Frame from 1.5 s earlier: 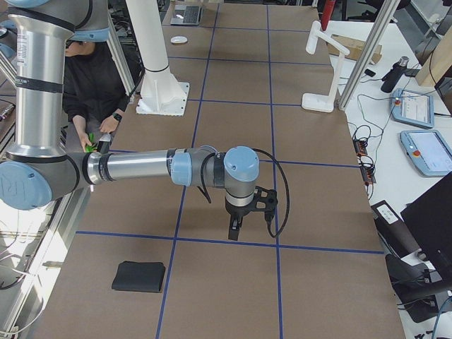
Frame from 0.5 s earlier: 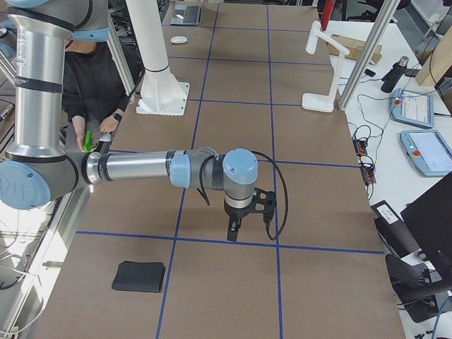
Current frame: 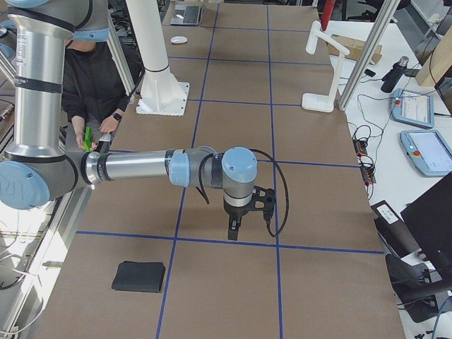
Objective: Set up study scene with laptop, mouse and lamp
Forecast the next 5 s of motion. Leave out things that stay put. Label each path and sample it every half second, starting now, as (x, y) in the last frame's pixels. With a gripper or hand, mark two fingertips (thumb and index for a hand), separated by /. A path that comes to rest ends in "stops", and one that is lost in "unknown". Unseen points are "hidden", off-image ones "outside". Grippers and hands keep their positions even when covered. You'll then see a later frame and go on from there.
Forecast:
hand on the right: (100, 128)/(102, 132) (100, 128)/(102, 132) (100, 128)/(102, 132) (100, 128)/(102, 132) (100, 128)/(102, 132) (100, 128)/(102, 132) (100, 128)/(102, 132) (100, 127)/(102, 131) (100, 123)/(102, 128) (100, 120)/(102, 124) (99, 118)/(101, 122)
robot's right gripper: (238, 211)/(234, 235) (238, 206)/(235, 231) (238, 204)/(235, 229) (238, 200)/(234, 225) (237, 200)/(233, 225) (237, 196)/(233, 221) (236, 196)/(233, 220) stops

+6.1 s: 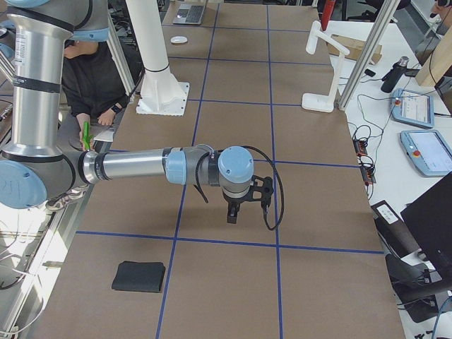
grey open laptop: (190, 12) (201, 11) (213, 10) (226, 9) (237, 25) (248, 41) (255, 54) (255, 62) (257, 68) (263, 72) (266, 74)
green-handled reacher tool: (88, 162) (84, 163) (79, 165) (74, 166) (73, 170) (73, 174) stops
hand on the left: (88, 132)/(85, 143) (83, 135)/(79, 144) (76, 139)/(71, 146) (70, 143)/(64, 148) (69, 140)/(63, 145) (69, 137)/(63, 142) (69, 135)/(62, 140) stops
hand on the right: (98, 119)/(100, 124) (93, 127)/(95, 132) (86, 137)/(89, 141) (80, 146)/(82, 151) (78, 146)/(80, 151) (76, 146)/(77, 152) stops
robot's left gripper: outside outside outside outside outside (268, 4)/(268, 4) (272, 20)/(273, 20) (271, 30)/(272, 30) (278, 38)/(279, 38) (285, 44)/(286, 44) (287, 48)/(288, 48)

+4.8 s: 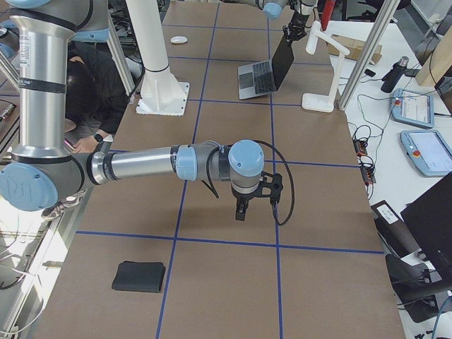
green-handled reacher tool: (73, 177) (73, 176) (73, 175) (74, 174) (74, 172) (74, 171) (75, 170) (75, 168) (75, 165) (74, 161) (73, 157)
hand on the right: (74, 147)/(76, 152) (74, 147)/(76, 152) (74, 147)/(76, 152) (73, 144)/(75, 151) (72, 142)/(75, 150) (70, 140)/(74, 149) (69, 139)/(73, 148) (69, 138)/(73, 147) (70, 137)/(74, 146) (69, 134)/(71, 144) (69, 131)/(69, 142)
robot's left gripper: (287, 46)/(288, 46) (287, 49)/(288, 49) (287, 52)/(288, 52) (288, 53)/(289, 53) (289, 54)/(290, 55) (290, 55)/(291, 55) (284, 52)/(298, 53) (281, 46)/(297, 47) (272, 33)/(287, 35) (264, 24)/(277, 29) (261, 21)/(273, 26)
robot's right gripper: (245, 189)/(242, 214) (246, 189)/(242, 214) (247, 190)/(243, 215) (247, 190)/(243, 215) (247, 190)/(243, 215) (247, 190)/(243, 215) (247, 190)/(243, 214) (247, 190)/(243, 215) (243, 192)/(239, 217) (219, 205)/(218, 231) (193, 224)/(195, 249)

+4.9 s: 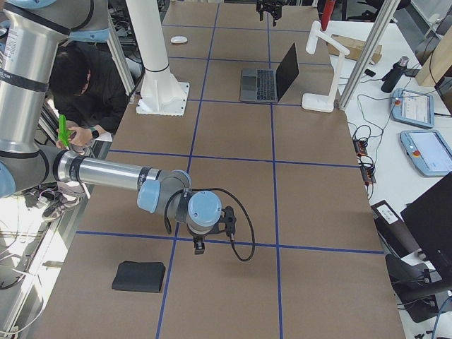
black mouse pad: (139, 277) (139, 277) (139, 277) (139, 277) (139, 277) (139, 277) (139, 277) (139, 277) (132, 275) (130, 275) (134, 268)
green-handled reacher tool: (73, 157) (73, 154) (73, 150) (71, 161) (67, 174) (64, 177) (64, 177) (67, 175) (71, 159) (73, 156) (73, 156)
robot's right gripper: (198, 219)/(198, 245) (178, 239)/(183, 264) (168, 247)/(173, 271) (165, 250)/(170, 275) (168, 251)/(175, 275) (164, 255)/(170, 279) (160, 257)/(165, 281) (156, 259)/(160, 283) (152, 262)/(155, 278) (150, 270)/(150, 270) (153, 265)/(153, 265)

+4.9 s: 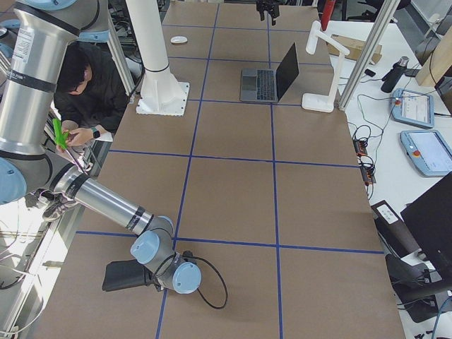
black mouse pad: (129, 275) (152, 247) (175, 219) (193, 191) (205, 158) (209, 128) (217, 121) (225, 119) (232, 125) (237, 128) (239, 126)
green-handled reacher tool: (73, 155) (73, 158) (72, 161) (75, 160) hidden (75, 158) (77, 166) (78, 175) (77, 183) (76, 188) (77, 189)
hand on the left: (67, 131)/(60, 150) (68, 131)/(61, 149) (68, 131)/(61, 147) (71, 131)/(65, 146) outside (69, 145)/(65, 155) (69, 149)/(64, 159) (70, 151)/(65, 161) (78, 144)/(75, 152) (84, 139)/(82, 146) (87, 137)/(84, 143)
hand on the right: (69, 132)/(66, 144) (70, 131)/(67, 144) (71, 131)/(68, 143) (71, 131)/(69, 143) outside (72, 133)/(71, 145) (77, 141)/(78, 150) (82, 147)/(85, 154) (83, 142)/(87, 149) (84, 139)/(88, 147) (86, 140)/(90, 147)
robot's left gripper: (263, 21)/(273, 26) (261, 23)/(271, 28) (260, 26)/(270, 31) (259, 27)/(268, 33) (258, 28)/(268, 33) (258, 28)/(267, 34) (257, 29)/(267, 34) stops
robot's right gripper: (151, 268)/(151, 268) (165, 237)/(165, 237) (187, 203)/(187, 204) (199, 180)/(199, 181) (210, 142)/(210, 142) (213, 113)/(213, 113) (219, 105)/(219, 105) (228, 106)/(228, 106) (235, 112)/(235, 112) (243, 114)/(243, 114) (247, 109)/(247, 109)

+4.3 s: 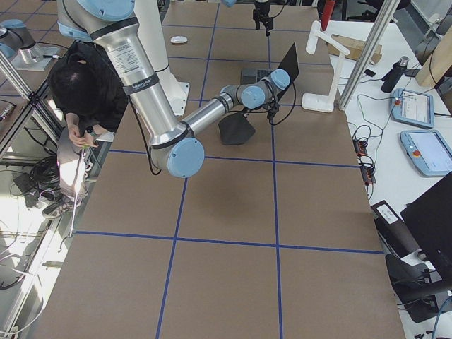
black mouse pad: (237, 129) (238, 127) (240, 125) (242, 122) stops
hand on the left: (83, 139)/(81, 146) (86, 137)/(83, 144) (89, 135)/(85, 142) (93, 133)/(88, 140) (91, 132)/(88, 140) (90, 131)/(88, 140) stops
robot's right gripper: (240, 115)/(240, 115) (246, 110)/(246, 111) (249, 107)/(248, 107) (252, 108)/(252, 108) (253, 109)/(253, 110) (254, 107)/(254, 107) (255, 106)/(255, 106) (255, 107)/(255, 107) (256, 107)/(255, 107) (256, 108)/(255, 109) (261, 103)/(256, 111)

